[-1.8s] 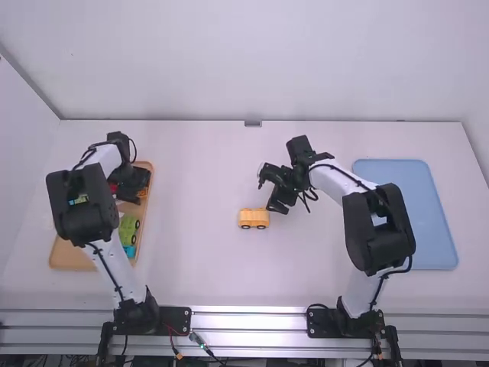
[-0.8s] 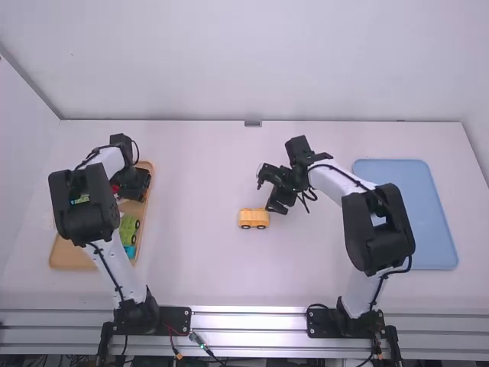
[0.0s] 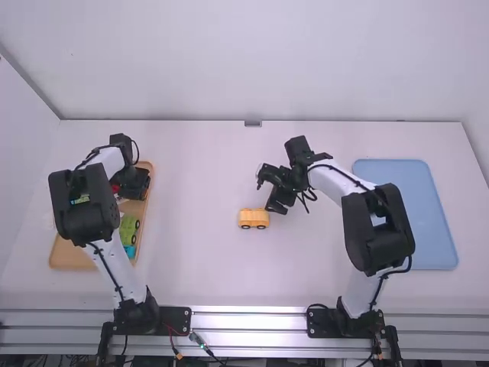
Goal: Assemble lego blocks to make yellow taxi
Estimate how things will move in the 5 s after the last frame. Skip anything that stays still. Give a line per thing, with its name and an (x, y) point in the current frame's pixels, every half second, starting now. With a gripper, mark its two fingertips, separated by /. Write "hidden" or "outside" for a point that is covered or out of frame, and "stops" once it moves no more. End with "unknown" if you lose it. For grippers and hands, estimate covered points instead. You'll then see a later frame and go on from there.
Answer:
yellow lego brick: (138, 192) (136, 182) (145, 160) (168, 147) (194, 152) (214, 164) (222, 169) (221, 169) (238, 168) (273, 186) (297, 210)
robot's left gripper: (143, 198)/(146, 191) (138, 187)/(143, 180) (144, 159)/(150, 153) (165, 157)/(172, 153) (214, 166)/(219, 169) (225, 174)/(227, 180) (226, 173)/(227, 180) (225, 172)/(227, 179) (216, 161)/(228, 178) (192, 160)/(214, 168) (191, 162)/(213, 172)
robot's right gripper: (267, 208)/(274, 184) (264, 203)/(273, 178) (244, 175)/(259, 154) (237, 172)/(248, 151) (230, 168)/(232, 143) (230, 170)/(227, 152) (222, 172)/(219, 159) (221, 169)/(219, 163) (226, 159)/(227, 153) (276, 194)/(282, 189) (292, 211)/(294, 203)

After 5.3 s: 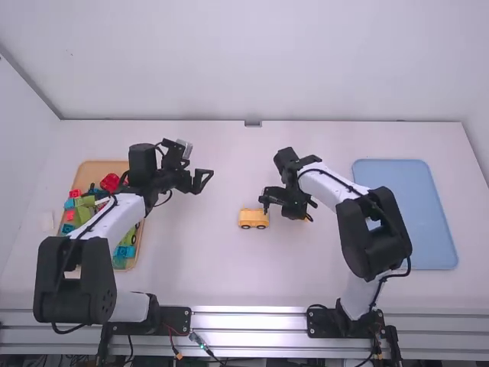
yellow lego brick: (298, 217) (297, 219) (296, 220) (296, 220) (296, 220) (295, 220) (287, 217) (274, 213) (264, 209) stops
robot's left gripper: (190, 162)/(213, 173) (190, 162)/(213, 174) (204, 165)/(219, 188) (213, 170)/(223, 199) (220, 175)/(226, 205) (220, 175)/(227, 206) (227, 182)/(231, 213) (245, 201)/(247, 229) (255, 204)/(255, 231) (256, 208)/(256, 226) (256, 209)/(256, 225)
robot's right gripper: (292, 217)/(292, 209) (285, 227)/(288, 201) (286, 211)/(292, 183) (294, 229)/(302, 201) (294, 230)/(298, 208) (294, 226)/(296, 214) (293, 223)/(294, 216) (281, 211)/(280, 203) (264, 212)/(263, 203) (263, 216)/(263, 208) (255, 215)/(255, 207)

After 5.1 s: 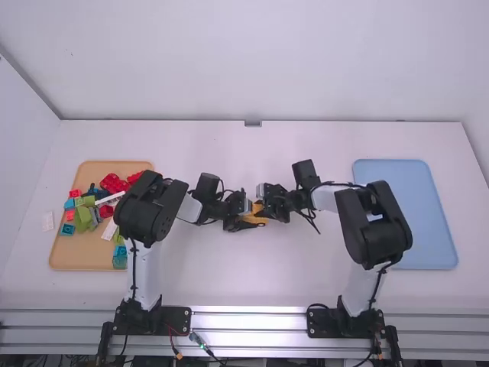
robot's left gripper: (256, 209)/(256, 225) (256, 209)/(256, 226) (256, 209)/(256, 226) (255, 208)/(255, 225) (255, 208)/(255, 225) (255, 208)/(255, 224) (254, 207)/(255, 224) (255, 208)/(255, 224) (255, 208)/(255, 224) (255, 202)/(256, 229) (238, 194)/(243, 221)
robot's right gripper: (255, 213)/(255, 206) (254, 214)/(254, 207) (254, 216)/(254, 209) (253, 216)/(252, 208) (252, 215)/(252, 208) (251, 215)/(252, 207) (251, 216)/(252, 206) (250, 218)/(251, 206) (250, 212)/(251, 200) (265, 211)/(267, 188) (254, 221)/(257, 194)

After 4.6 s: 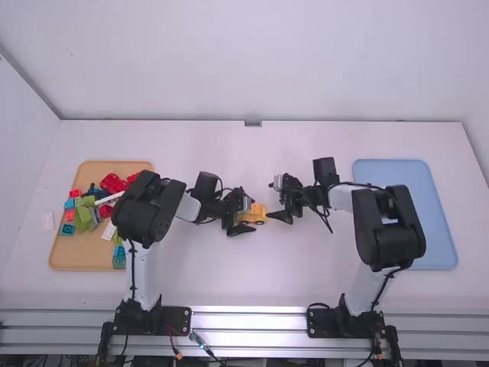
yellow lego brick: (256, 209) (252, 209) (247, 209) (297, 190) (368, 177) (391, 191) (387, 202) (387, 204) hidden hidden hidden
yellow lego car base with wheels: (252, 215) (251, 215) (249, 214) (299, 195) (369, 181) (389, 196) (385, 207) (384, 208) hidden (384, 208) hidden
robot's left gripper: (254, 203)/(255, 230) (227, 184)/(235, 212) (200, 175)/(213, 202) (200, 174)/(213, 201) (196, 165)/(211, 192) (195, 165)/(210, 192) (195, 167)/(210, 193) (186, 152)/(209, 175) (168, 146)/(202, 162) (136, 163)/(165, 166) (146, 195)/(161, 196)
robot's right gripper: (266, 214)/(268, 187) (250, 224)/(252, 198) (239, 220)/(241, 206) (264, 207)/(270, 192) (360, 181)/(377, 175) (377, 192)/(394, 191) (368, 198)/(395, 197) (364, 173)/(395, 168) (319, 156)/(354, 142) (348, 149)/(381, 147) (361, 156)/(381, 156)

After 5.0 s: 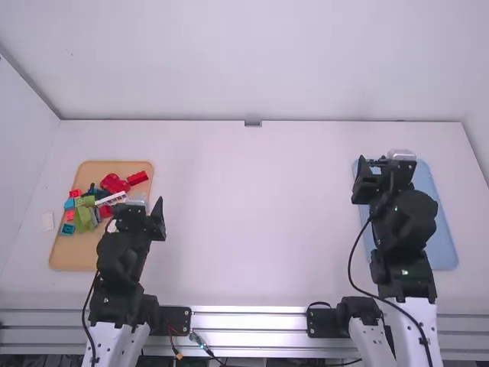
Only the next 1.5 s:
robot's left gripper: (147, 197)/(161, 198) (156, 211)/(161, 211) stops
robot's right gripper: (362, 157)/(381, 157) (364, 184)/(368, 185) (358, 202)/(358, 202) (351, 211)/(351, 211)

